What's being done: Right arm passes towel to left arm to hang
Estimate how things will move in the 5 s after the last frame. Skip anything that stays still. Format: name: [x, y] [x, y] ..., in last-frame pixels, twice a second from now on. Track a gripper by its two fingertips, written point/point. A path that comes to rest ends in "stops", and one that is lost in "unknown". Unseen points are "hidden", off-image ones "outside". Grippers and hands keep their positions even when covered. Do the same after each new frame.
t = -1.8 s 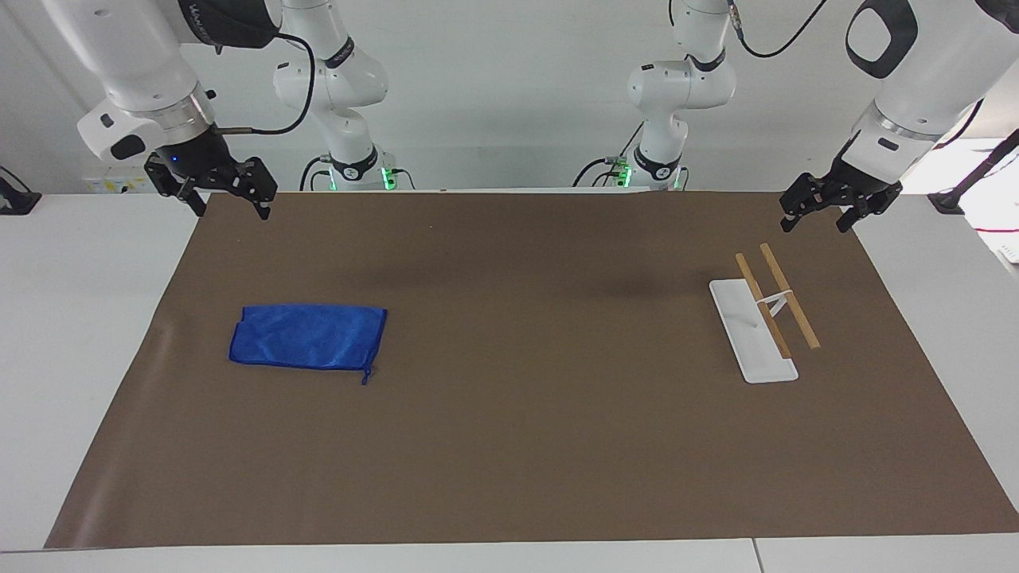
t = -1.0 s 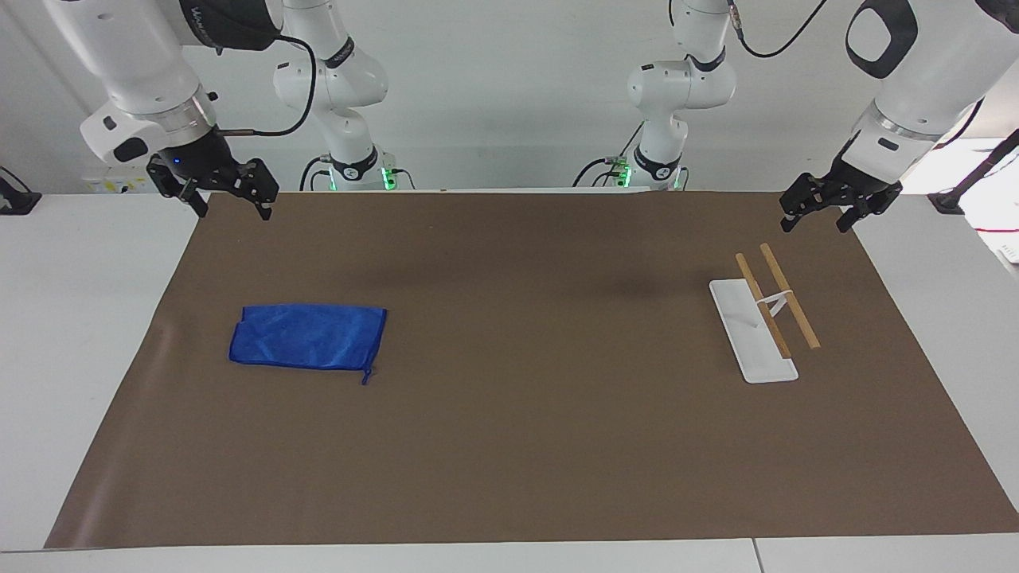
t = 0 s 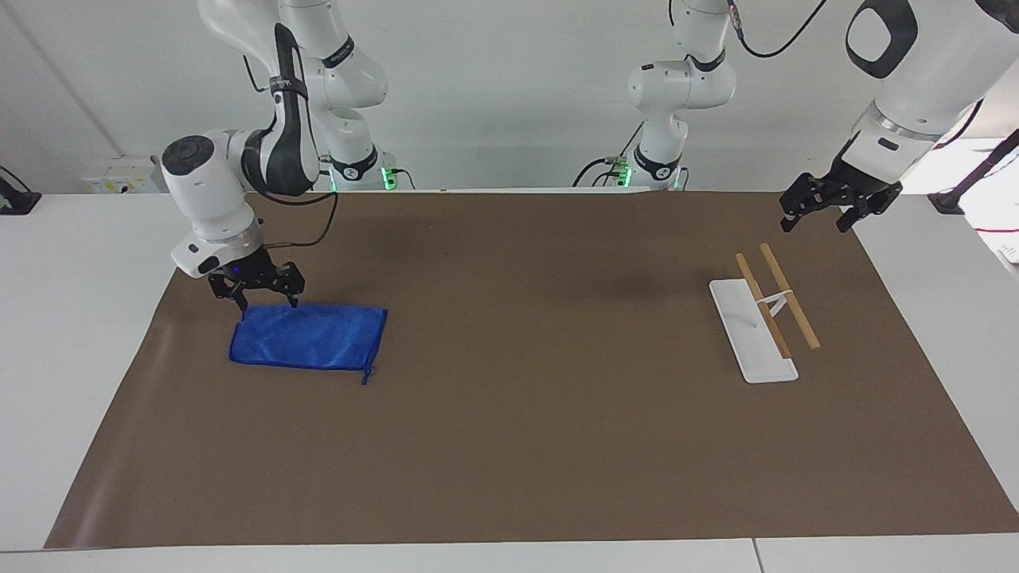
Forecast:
blue towel: [309, 337] [309, 337] [309, 337] [313, 336] [341, 322] [413, 304] [542, 280] [604, 271] [625, 270] [637, 261] [639, 261]
robot's left gripper: [789, 227]/[841, 227] [789, 227]/[841, 227] [789, 227]/[841, 227] [789, 227]/[841, 227] [789, 227]/[841, 227] [789, 227]/[841, 227] [789, 227]/[841, 227] [788, 227]/[839, 226] [731, 252]/[761, 233] [679, 297]/[676, 258] [654, 304]/[652, 275]
robot's right gripper: [250, 312]/[297, 309] [257, 327]/[301, 324] [266, 332]/[303, 328] [286, 332]/[288, 332] [305, 295]/[307, 295] [402, 273]/[404, 273] [538, 258]/[539, 258] [603, 254]/[604, 255] [624, 251]/[624, 252] [640, 238]/[640, 239] [641, 242]/[642, 243]

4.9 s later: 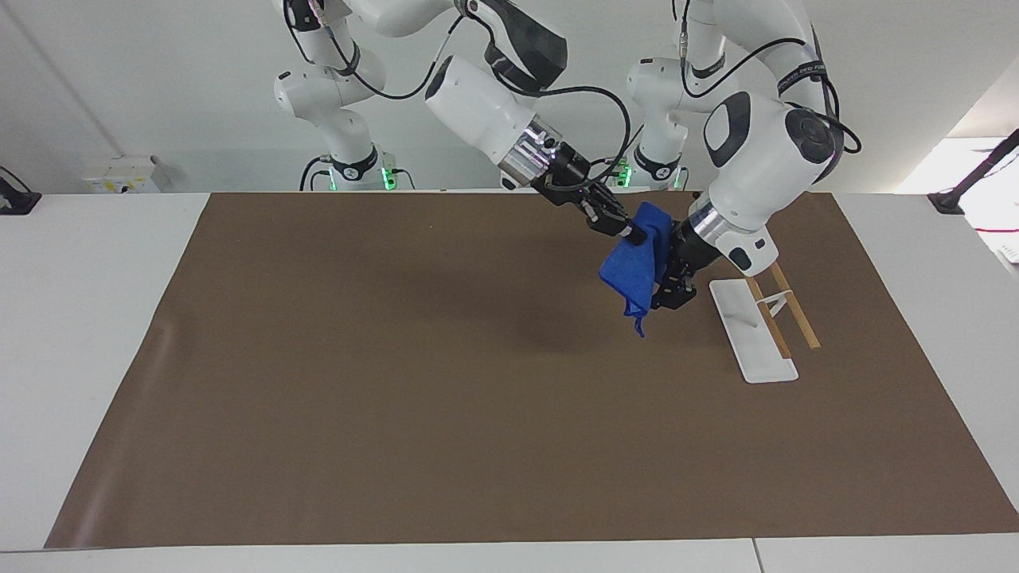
blue towel: [639, 261] [641, 263] [662, 280] [710, 315] [741, 314] [775, 322] [793, 326] [794, 323] [799, 323] [783, 328] [776, 331]
robot's left gripper: [655, 306]/[652, 272] [669, 288]/[669, 287] [692, 288]/[691, 287] [731, 291]/[731, 291] [767, 291]/[767, 290] [817, 302]/[817, 301] [854, 295]/[853, 295] [860, 291]/[859, 290] [872, 295]/[872, 294] [834, 288]/[834, 288] [816, 283]/[815, 279]
robot's right gripper: [643, 240]/[643, 241] [640, 244]/[640, 245] [625, 258]/[625, 260] [543, 303]/[559, 311] [409, 330]/[444, 338] [343, 308]/[392, 314] [264, 251]/[319, 256] [209, 217]/[268, 226] [217, 219]/[275, 228] stops

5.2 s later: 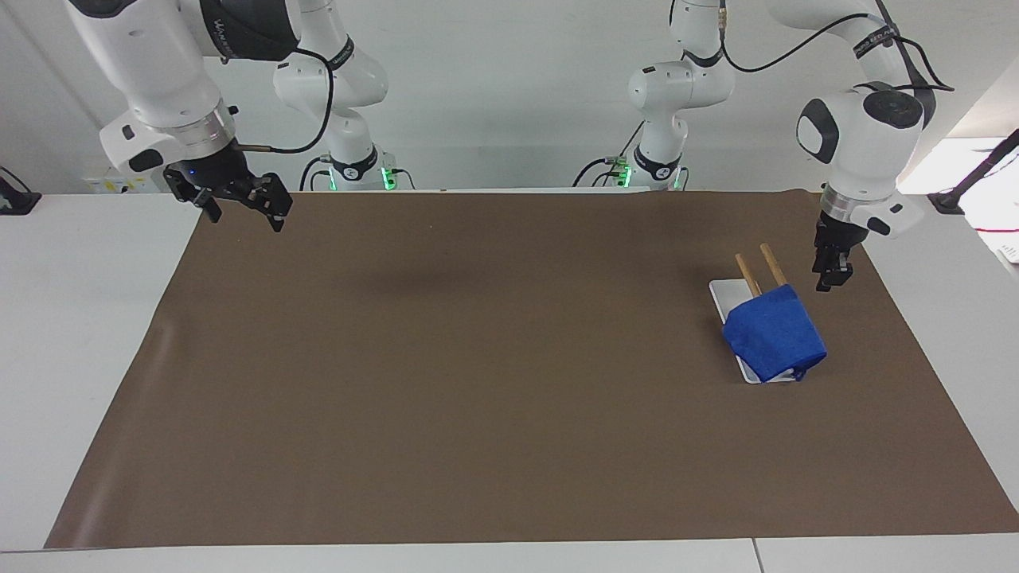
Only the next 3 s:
robot's left gripper: [825, 288]/[821, 273] [844, 299]/[842, 267] [782, 298]/[816, 278] [786, 244]/[833, 237] [794, 218]/[847, 216] stops

